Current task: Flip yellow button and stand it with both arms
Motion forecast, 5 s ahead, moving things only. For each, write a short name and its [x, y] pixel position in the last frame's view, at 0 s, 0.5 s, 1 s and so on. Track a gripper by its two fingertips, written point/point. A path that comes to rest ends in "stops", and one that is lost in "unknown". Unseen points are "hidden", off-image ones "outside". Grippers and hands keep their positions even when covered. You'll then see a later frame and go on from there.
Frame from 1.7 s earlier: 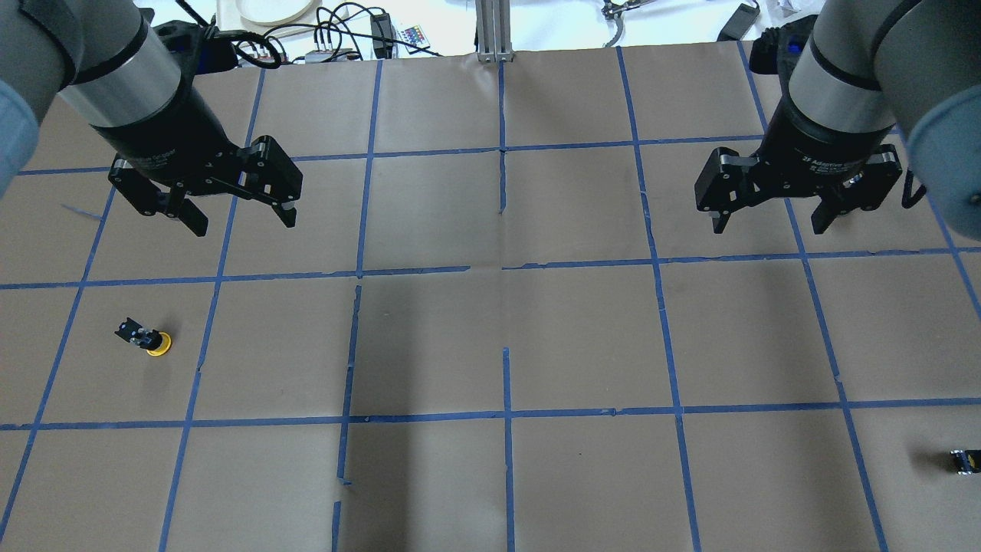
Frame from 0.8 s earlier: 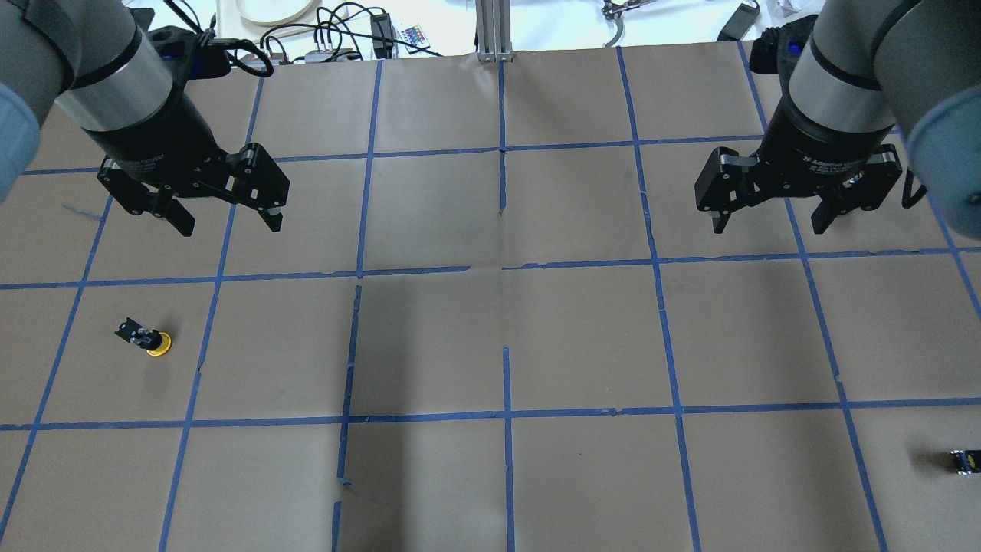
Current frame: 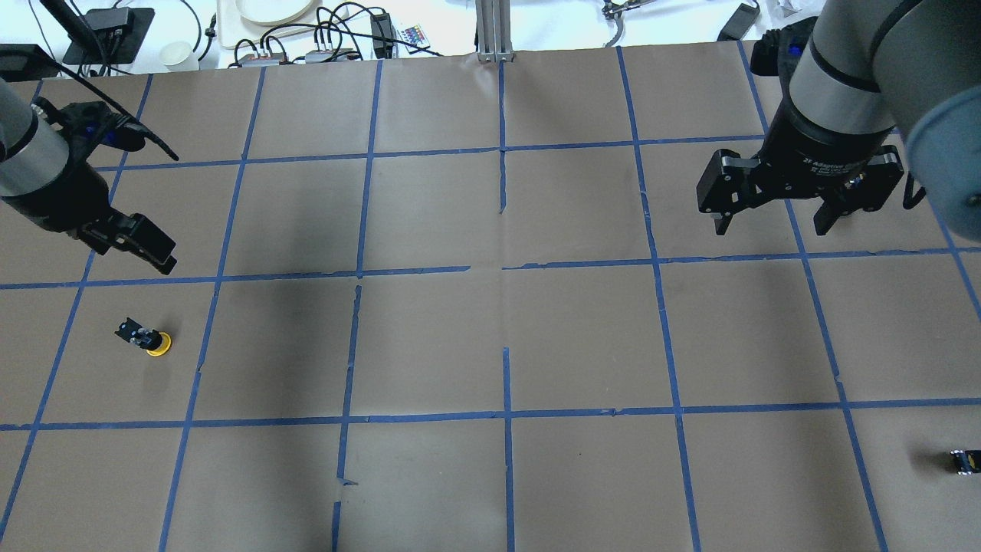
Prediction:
yellow push button: [144, 337] [144, 337] [144, 337] [144, 337] [144, 337] [144, 337] [144, 337] [141, 336] [143, 333] [199, 330] [305, 305]
robot's left gripper: [108, 250]/[168, 267] [94, 283]/[142, 307] [102, 309]/[143, 331] [118, 324]/[156, 345] [122, 326]/[159, 347] [123, 326]/[158, 344] [125, 325]/[157, 343] [131, 328]/[152, 340] [122, 323]/[140, 333] [174, 326]/[192, 333] [285, 303]/[301, 302]
robot's right gripper: [723, 227]/[815, 227] [723, 227]/[815, 227] [723, 226]/[815, 226] [727, 227]/[820, 227] [729, 229]/[822, 228] [730, 229]/[823, 228] [726, 224]/[819, 224] [724, 222]/[817, 222] [727, 219]/[821, 220] [692, 211]/[781, 224] [633, 202]/[703, 259]

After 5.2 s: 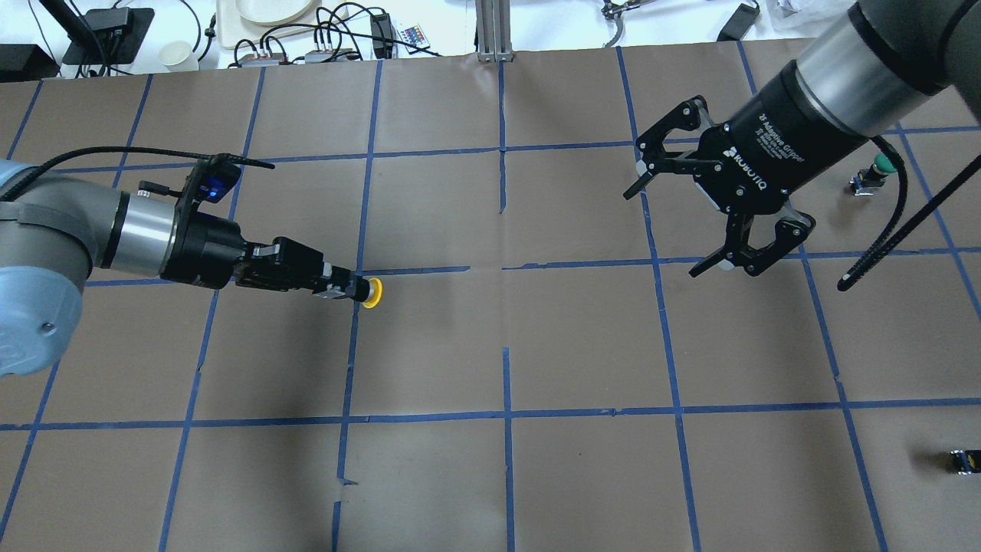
yellow push button: [353, 287] [444, 263] [482, 249] [509, 235] [515, 219] [517, 212] stops
robot's left gripper: [331, 286]/[346, 280] [427, 261]/[435, 248] [481, 253]/[486, 235] [494, 242]/[499, 221] [502, 227]/[505, 203] [505, 212]/[504, 186] stops
robot's right gripper: [631, 200]/[692, 269] [618, 191]/[661, 275] [579, 170]/[601, 260] [590, 184]/[603, 269] [584, 191]/[594, 274] [566, 190]/[574, 275] [558, 179]/[564, 265] [556, 163]/[558, 250] [543, 173]/[546, 260] [539, 177]/[542, 260] [529, 196]/[530, 235]

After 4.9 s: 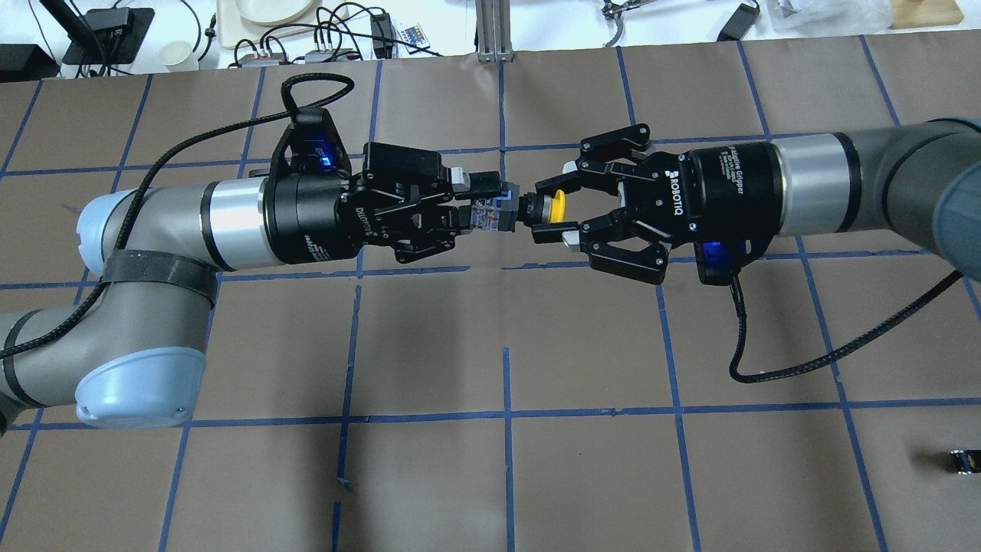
yellow push button: [517, 207] [518, 203] [523, 200] [585, 230] [660, 261] [749, 287] [817, 292] [866, 272] [908, 263] [931, 259] [921, 262]
robot's left gripper: [505, 211]/[504, 185] [505, 212]/[504, 183] [491, 220]/[488, 160] [436, 209]/[449, 147] [344, 219]/[388, 176] [238, 222]/[310, 198] [205, 225]/[286, 215] [209, 224]/[286, 215] [180, 212]/[258, 207] [180, 201]/[258, 197] [181, 199]/[258, 195]
robot's right gripper: [529, 195]/[530, 237] [531, 190]/[532, 229] [535, 189]/[536, 228] [591, 215]/[600, 253] [659, 242]/[680, 275] [749, 275]/[782, 291] [808, 283]/[839, 279] [860, 265]/[882, 249] [923, 263]/[935, 239] [943, 259]/[949, 236] [930, 262]/[932, 238]

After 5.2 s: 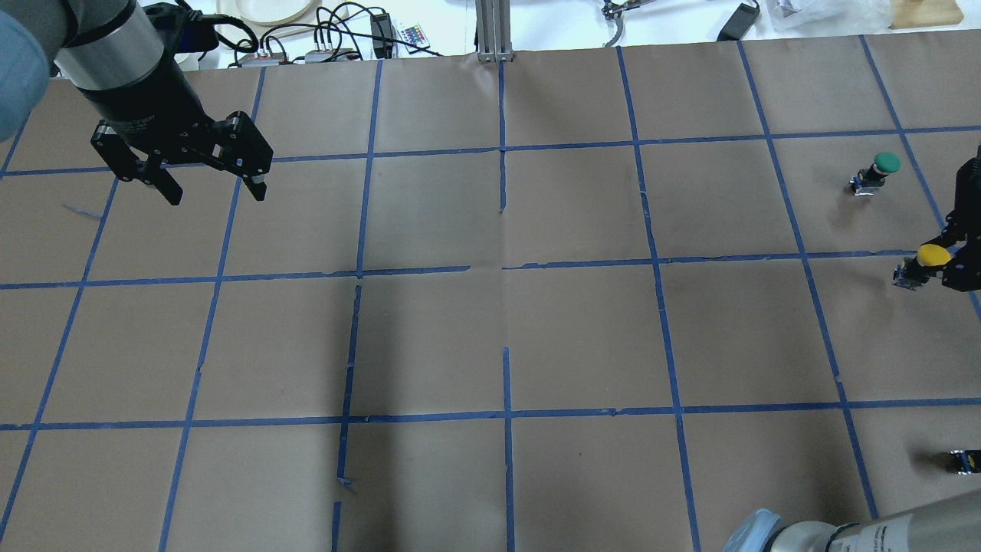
robot's right gripper: [930, 268]/[931, 245] [926, 271]/[926, 248] [918, 277]/[917, 254] [923, 281]/[921, 244] [938, 274]/[941, 230] [950, 264]/[976, 223] [892, 254]/[963, 240] [810, 252]/[901, 260] [789, 221]/[886, 233] [714, 243]/[807, 253] [701, 277]/[792, 286]

